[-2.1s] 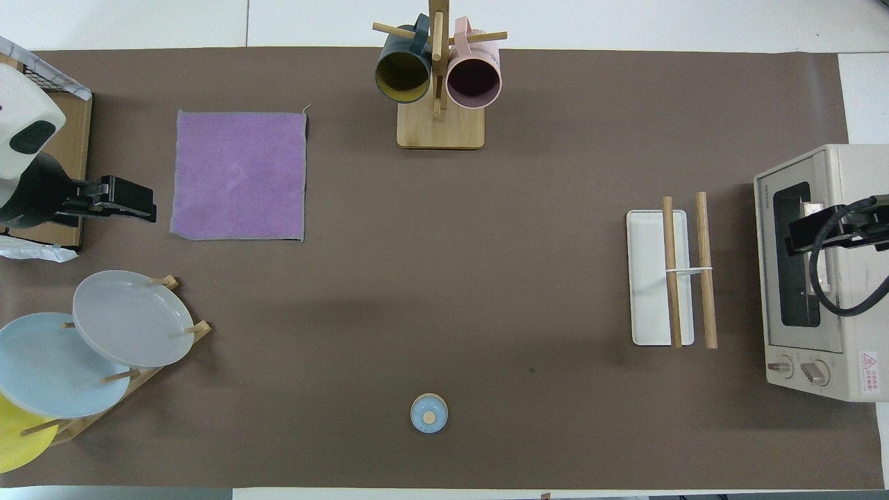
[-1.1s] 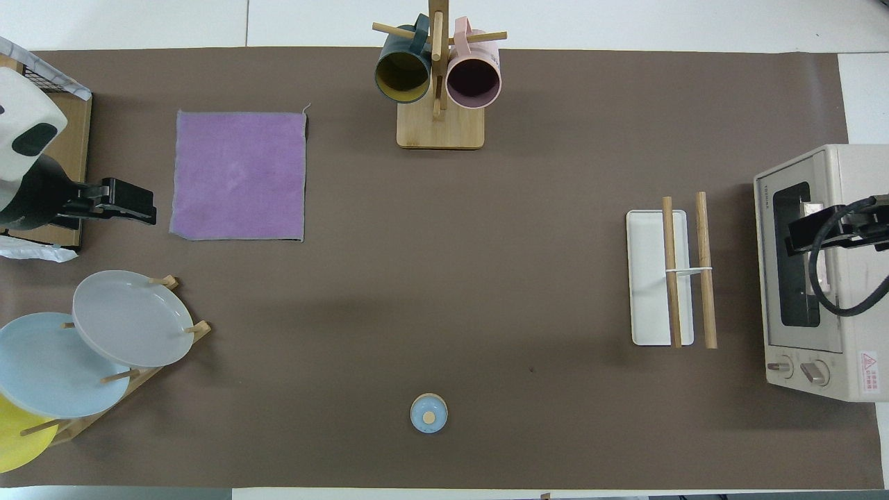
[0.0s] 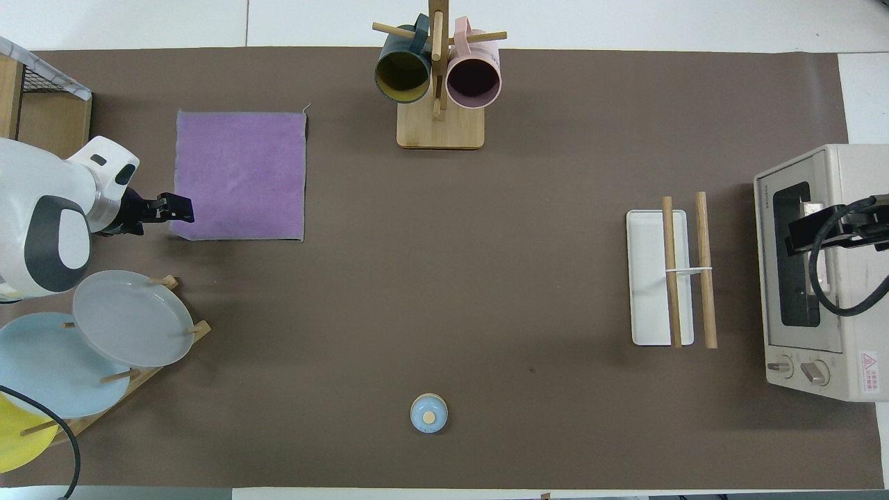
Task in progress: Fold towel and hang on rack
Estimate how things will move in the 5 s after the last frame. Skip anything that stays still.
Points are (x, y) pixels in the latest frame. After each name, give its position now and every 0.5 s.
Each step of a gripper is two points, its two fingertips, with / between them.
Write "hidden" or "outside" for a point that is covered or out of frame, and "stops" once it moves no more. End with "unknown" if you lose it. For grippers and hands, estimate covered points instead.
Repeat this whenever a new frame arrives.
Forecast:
purple and gray towel: (239, 176) (239, 176) (239, 176) (239, 176) (240, 176) (246, 175) (268, 179) (279, 183) stops
robot's left gripper: (188, 215)/(141, 228) (192, 217)/(155, 229) (182, 224)/(163, 230) (176, 229)/(175, 229) (177, 220)/(176, 220) (206, 207)/(205, 207) (282, 224)/(281, 223) (295, 236)/(257, 230) (255, 204)/(209, 209) (269, 206)/(229, 215) (273, 207)/(239, 215)

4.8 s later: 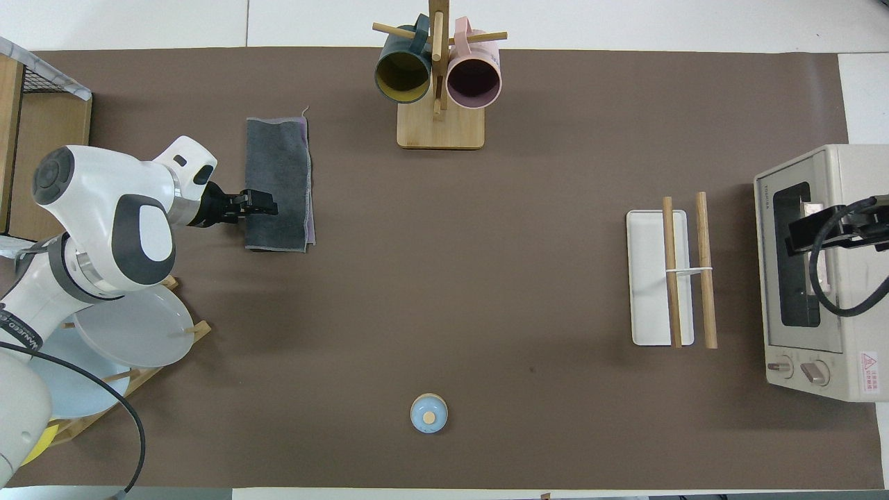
purple and gray towel: (279, 183) (281, 183) (282, 183) (285, 184) (299, 190) (320, 190) (367, 205) (406, 218) (415, 224) stops
robot's left gripper: (272, 207)/(235, 215) (272, 208)/(244, 214) (260, 212)/(259, 212) (259, 202)/(259, 202) (276, 178)/(275, 178) (308, 164)/(307, 165) (347, 176)/(347, 177) (393, 187)/(394, 188) (400, 196)/(402, 197) stops
robot's right gripper: (874, 241)/(792, 247) (874, 241)/(792, 247) (874, 241)/(792, 247) (875, 242)/(793, 247) (863, 241)/(787, 245) (761, 276)/(702, 257) (691, 305)/(653, 250) (561, 303)/(535, 235) (489, 273)/(478, 204) (447, 246)/(445, 179) (450, 224)/(450, 157)

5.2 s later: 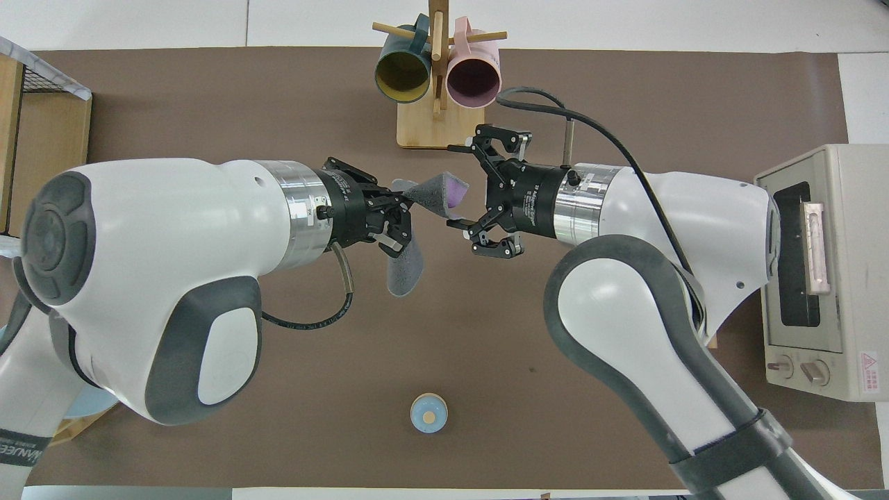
purple and gray towel: (420, 224) (419, 224) (416, 225) (414, 227) (417, 230) (476, 254) (561, 285) (645, 289) (669, 287) (680, 283) (675, 279)
robot's left gripper: (405, 199)/(406, 200) (405, 199)/(406, 200) (405, 199)/(406, 200) (405, 199)/(406, 200) (398, 193)/(411, 206) (370, 175)/(416, 226) (313, 148)/(344, 211) (243, 134)/(247, 203) (189, 144)/(167, 205) (168, 163)/(123, 207) (132, 188)/(67, 210)
robot's right gripper: (451, 220)/(452, 152) (437, 220)/(437, 152) (417, 219)/(416, 167) (414, 193)/(414, 191) (412, 199)/(412, 197) (488, 239)/(486, 238) (579, 259)/(578, 258) (667, 264)/(665, 264) (711, 261)/(709, 261) (739, 263)/(734, 263) (776, 259)/(731, 263)

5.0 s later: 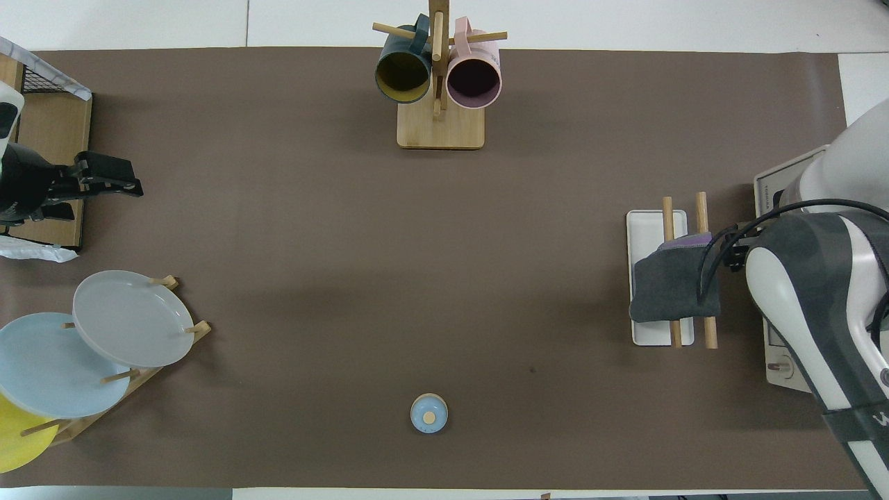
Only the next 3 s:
robot's left gripper: (134, 187)/(69, 210) (120, 224)/(45, 225) (126, 218)/(52, 215) (126, 213)/(51, 209) stops
robot's right gripper: (775, 259)/(732, 263) (821, 251)/(746, 256) (859, 255)/(776, 259) (858, 248)/(775, 252) stops

